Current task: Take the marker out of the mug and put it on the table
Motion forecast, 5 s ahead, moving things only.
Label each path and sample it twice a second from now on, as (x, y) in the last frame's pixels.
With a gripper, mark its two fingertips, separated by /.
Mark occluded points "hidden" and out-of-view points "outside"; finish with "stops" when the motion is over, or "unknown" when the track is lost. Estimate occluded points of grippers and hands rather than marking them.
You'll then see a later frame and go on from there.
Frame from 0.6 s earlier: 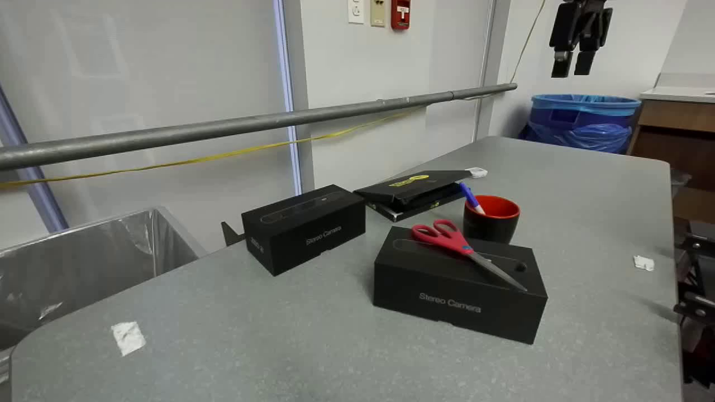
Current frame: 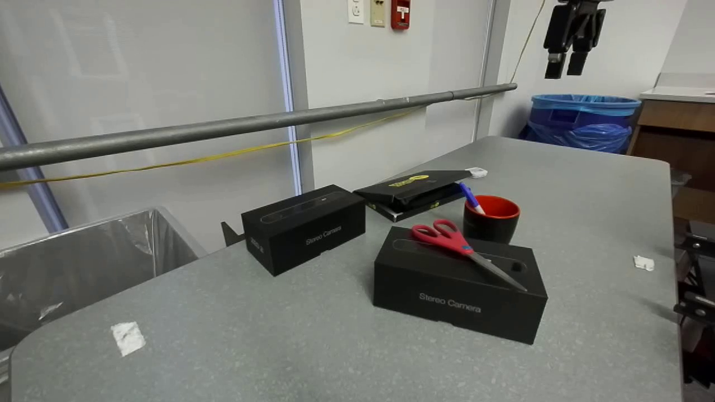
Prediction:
blue and white marker: (479, 208) (479, 208) (479, 208) (479, 208) (479, 208) (479, 208) (479, 207) (479, 206) (478, 205) (495, 206) (514, 208)
robot gripper: (553, 77)/(574, 74) (534, 101)/(553, 95) (515, 124)/(531, 116) (495, 148)/(508, 138) (466, 179)/(481, 164) (454, 193)/(470, 178) (455, 195)/(468, 182) (456, 191)/(466, 182) (458, 187)/(463, 182) (473, 188)/(478, 184) (490, 191)/(495, 186)

